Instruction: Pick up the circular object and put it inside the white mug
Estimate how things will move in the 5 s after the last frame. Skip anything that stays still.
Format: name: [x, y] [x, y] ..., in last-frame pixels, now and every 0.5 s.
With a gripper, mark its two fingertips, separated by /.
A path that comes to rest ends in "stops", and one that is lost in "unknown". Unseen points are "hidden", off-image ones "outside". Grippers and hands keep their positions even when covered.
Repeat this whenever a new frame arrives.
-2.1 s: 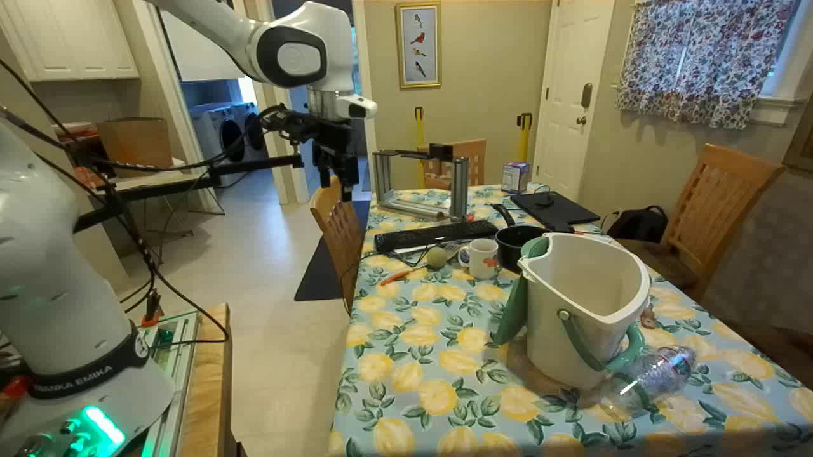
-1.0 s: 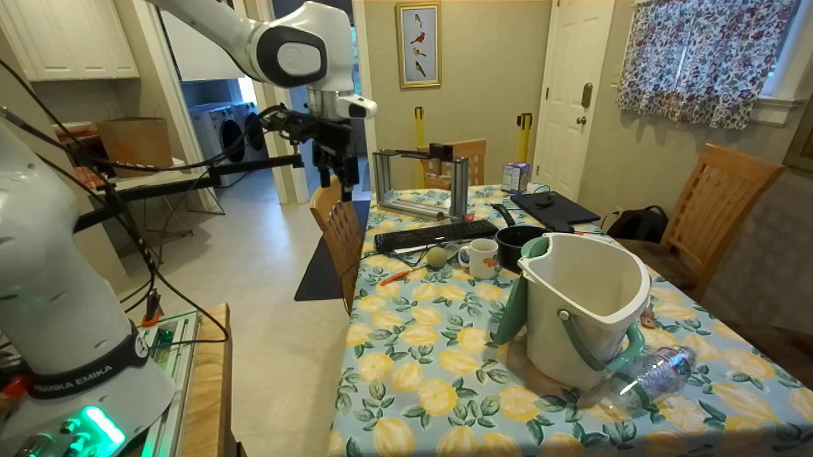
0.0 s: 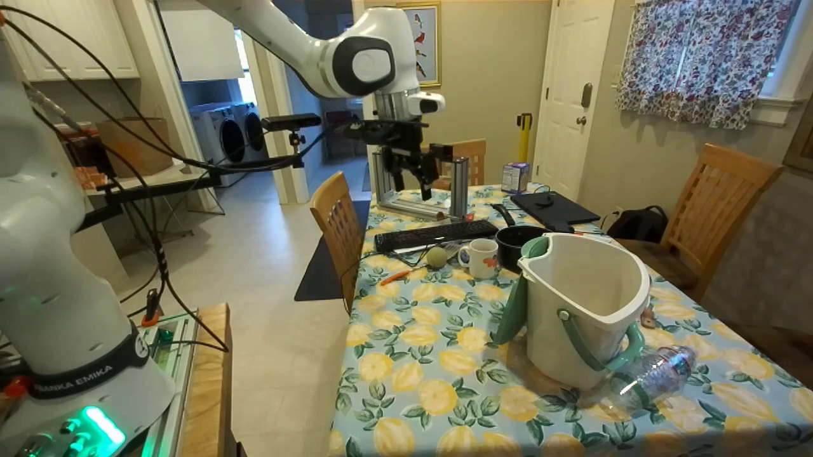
gripper: [427, 199]/[403, 191] [434, 210]/[409, 202] [433, 217]/[408, 210] [439, 226]/[419, 215] [446, 238]/[429, 225] [452, 242]/[435, 229] [447, 248]/[432, 234] [444, 256]/[429, 241] [446, 257]/[433, 241] [445, 259]/[433, 243] [440, 259]/[433, 250]

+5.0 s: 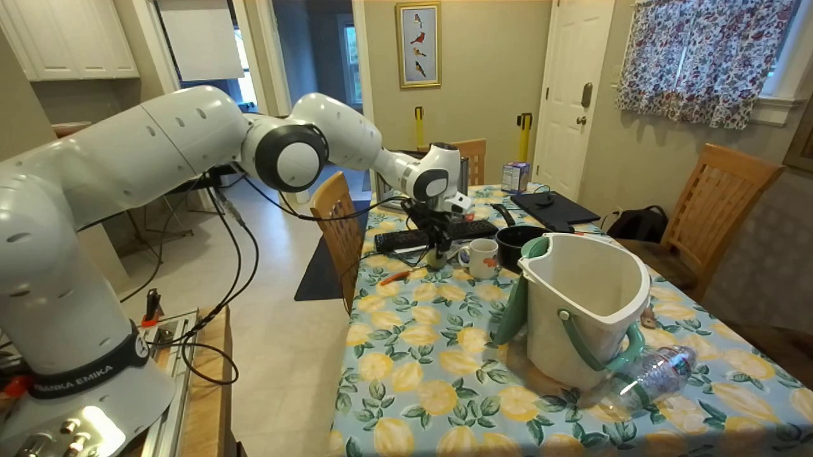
yellow-green ball: [436, 258] [438, 259] [438, 258] [438, 257] [442, 253] [453, 240] [466, 222] [477, 232] [483, 240] hidden hidden
gripper: [440, 259]/[433, 250] [442, 254]/[439, 249] [444, 260]/[434, 248] [441, 267]/[431, 257] [447, 260]/[437, 251] [453, 242]/[443, 234] [470, 228]/[460, 220] [477, 239]/[468, 231] [487, 245]/[478, 236] [484, 243]/[472, 231] [479, 234]/[467, 220]

